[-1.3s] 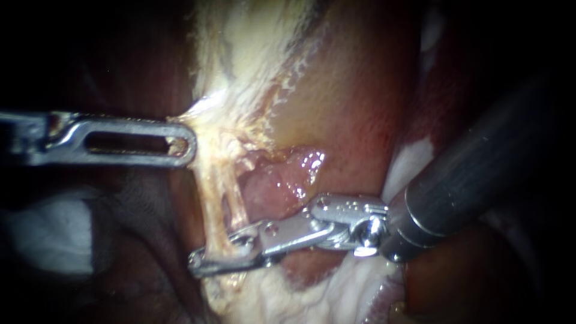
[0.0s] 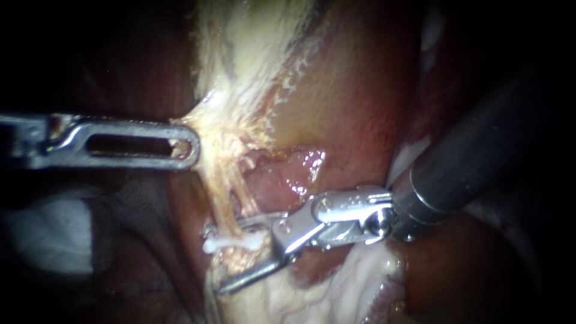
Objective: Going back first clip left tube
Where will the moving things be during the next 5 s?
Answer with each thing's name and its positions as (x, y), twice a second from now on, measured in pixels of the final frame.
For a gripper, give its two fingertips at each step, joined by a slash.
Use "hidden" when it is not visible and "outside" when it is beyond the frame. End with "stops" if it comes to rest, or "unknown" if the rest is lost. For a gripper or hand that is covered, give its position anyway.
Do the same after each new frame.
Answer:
white surgical clip: (233, 242) (238, 242) (242, 241) (244, 245) (235, 254) (233, 249) (235, 249) (234, 255) (240, 256) (250, 257) (259, 258)
pale gallbladder with tubes: (247, 85) (247, 85) (247, 85) (248, 85) (246, 86) (246, 86) (247, 86) (247, 86) (251, 87) (258, 89) (272, 90)
left gripper: (199, 148)/(194, 142) (199, 148)/(194, 142) (199, 148)/(194, 142) (199, 148)/(194, 142) (198, 148)/(194, 142) (200, 149)/(195, 143) (201, 149)/(196, 143) (201, 149)/(196, 143) (210, 153)/(206, 147) (227, 159)/(223, 153) (253, 155)/(250, 148)
right gripper: (207, 229)/(218, 292) (213, 227)/(225, 288) (219, 225)/(232, 284) (225, 225)/(241, 283) (210, 238)/(220, 302) (207, 231)/(213, 294) (230, 225)/(240, 285) (284, 207)/(296, 272) (329, 183)/(341, 252) (359, 167)/(370, 238) (364, 164)/(374, 237)

